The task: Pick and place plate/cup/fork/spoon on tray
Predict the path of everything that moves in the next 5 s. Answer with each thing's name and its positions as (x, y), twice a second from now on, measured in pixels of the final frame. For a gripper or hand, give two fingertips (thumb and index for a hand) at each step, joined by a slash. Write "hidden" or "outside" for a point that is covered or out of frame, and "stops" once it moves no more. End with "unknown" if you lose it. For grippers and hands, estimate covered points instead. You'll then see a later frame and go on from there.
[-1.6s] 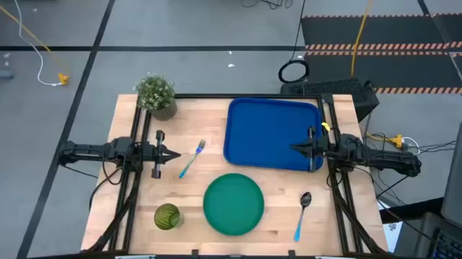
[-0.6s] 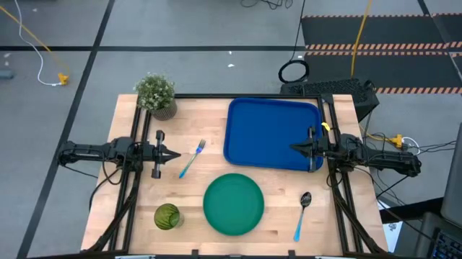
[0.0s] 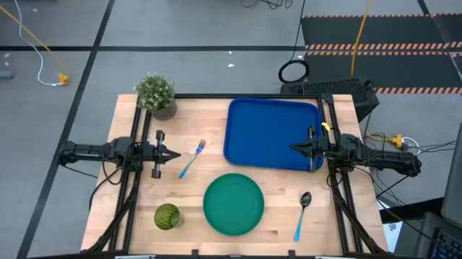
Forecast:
robot's left gripper: (181, 156)/(181, 156) (181, 156)/(181, 156) (181, 156)/(181, 156) (181, 156)/(181, 156) (181, 156)/(181, 156) (180, 154)/(180, 154) (173, 148)/(173, 148) (182, 158)/(182, 159) (192, 181)/(191, 181) (188, 205)/(187, 205) (172, 223)/(172, 224)

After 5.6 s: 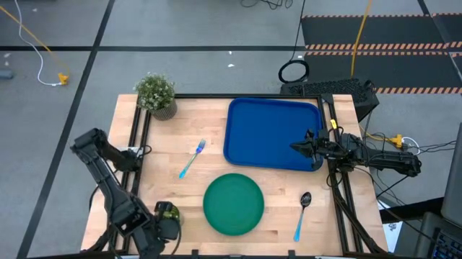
green glass cup: (169, 217) (167, 208) (167, 208) (167, 208) (177, 197) (193, 180) (209, 162) (223, 137) (236, 111) (250, 84) (244, 93)
robot's left gripper: (171, 233)/(169, 242) (167, 224)/(164, 237) (164, 223)/(161, 236) (163, 214)/(162, 227) (163, 213)/(161, 224) (172, 212)/(172, 213) (201, 174)/(200, 175) (213, 143)/(213, 143) (230, 114)/(230, 114) (240, 95)/(240, 95) (237, 102)/(237, 102)

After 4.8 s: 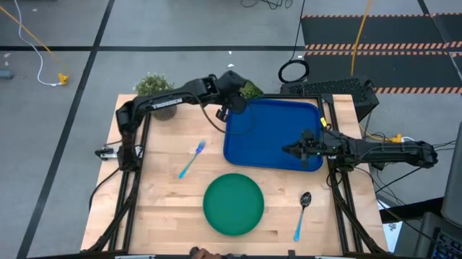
green glass cup: (248, 90) (239, 98) (238, 100) (236, 100) (237, 100) (240, 101) (242, 101) stops
human hand: (223, 258)/(217, 254) (218, 257)/(212, 250) (218, 255)/(212, 248) (219, 252)/(211, 244) (221, 249)/(213, 241) (224, 247)/(216, 239) (227, 247)/(218, 238) (226, 250)/(217, 243) (224, 253)/(215, 248) (222, 257)/(214, 253) outside
robot's left gripper: (241, 100)/(241, 100) (233, 106)/(233, 107) (231, 108)/(231, 108) (229, 105)/(228, 106) (232, 105)/(230, 107) (237, 102)/(235, 105) (238, 100)/(235, 105) (236, 97)/(234, 102) (240, 98)/(239, 104) (240, 98)/(239, 104) (242, 115)/(241, 121)

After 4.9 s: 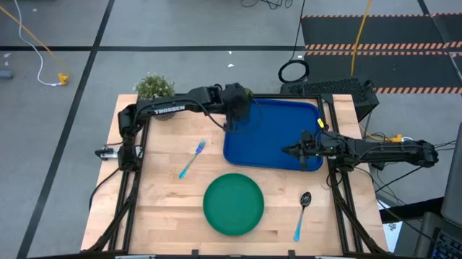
green round plate: (233, 204) (233, 204) (233, 204) (233, 204) (233, 204) (233, 204) (233, 204) (233, 202) (234, 200) (236, 195) (245, 177)
robot's left gripper: (240, 108)/(240, 114) (244, 126)/(243, 131) (245, 122)/(245, 122) (239, 121)/(239, 121) (234, 142)/(234, 142) (229, 150)/(229, 151) (214, 152)/(214, 152) (200, 159)/(200, 159) (201, 162)/(201, 163) (204, 162)/(204, 163) (205, 163)/(205, 164)
robot's right gripper: (281, 150)/(281, 150) (281, 150)/(281, 150) (281, 150)/(281, 150) (281, 150)/(281, 150) (276, 162)/(276, 161) (267, 205)/(265, 199) (258, 228)/(256, 222) (253, 223)/(251, 217) (252, 220)/(251, 220) (247, 230)/(247, 230) (245, 217)/(245, 217)

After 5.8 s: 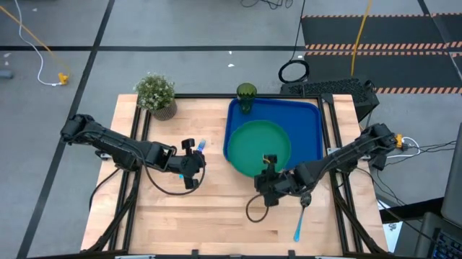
green round plate: (259, 148) (269, 144) (274, 139) (277, 138) (278, 139) (279, 138) stops
robot's right gripper: (256, 177)/(256, 177) (260, 168)/(260, 168) (262, 160)/(262, 160) (262, 158)/(263, 158) (264, 158)/(264, 158) (266, 158)/(267, 157) (266, 159)/(267, 156) (265, 162)/(267, 158) (267, 162)/(269, 157) (269, 160)/(270, 156) (273, 158)/(274, 154)

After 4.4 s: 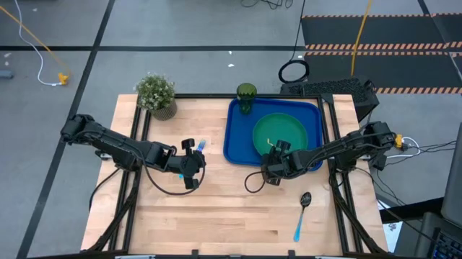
iridescent blue fork: (192, 159) (192, 159) (192, 159) (192, 159) (192, 159) (192, 159) (192, 159) (192, 159) (194, 159) (197, 158) (215, 153)
robot's left gripper: (206, 163)/(206, 164) (206, 163)/(206, 164) (206, 163)/(206, 164) (204, 161)/(207, 166) (197, 154)/(203, 161) (192, 152)/(199, 158) (187, 154)/(194, 160) (191, 154)/(197, 161) (192, 155)/(197, 159) (199, 154)/(199, 155) (219, 148)/(219, 148)
robot's right gripper: (268, 160)/(270, 156) (273, 160)/(274, 155) (268, 160)/(269, 156) (267, 165)/(268, 160) (269, 180)/(270, 176) (267, 200)/(268, 196) (264, 206)/(264, 202) (260, 200)/(260, 196) (255, 197)/(255, 193) (255, 197)/(255, 192) (266, 193)/(266, 189)

